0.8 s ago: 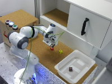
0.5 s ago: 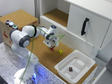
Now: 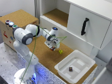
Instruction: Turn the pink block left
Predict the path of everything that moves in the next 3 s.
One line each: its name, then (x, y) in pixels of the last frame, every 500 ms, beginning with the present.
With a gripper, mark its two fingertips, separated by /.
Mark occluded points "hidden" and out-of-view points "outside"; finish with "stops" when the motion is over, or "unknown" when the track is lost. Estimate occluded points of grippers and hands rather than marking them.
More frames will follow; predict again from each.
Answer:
pinkish-red block: (52, 49) (52, 49) (51, 49) (49, 45) (49, 45) stops
gripper: (55, 48)/(51, 45) (55, 47)/(52, 45) (54, 47)/(52, 46) (52, 43)/(50, 42) (50, 41)/(48, 41) (50, 41)/(48, 42) (49, 42)/(48, 43)

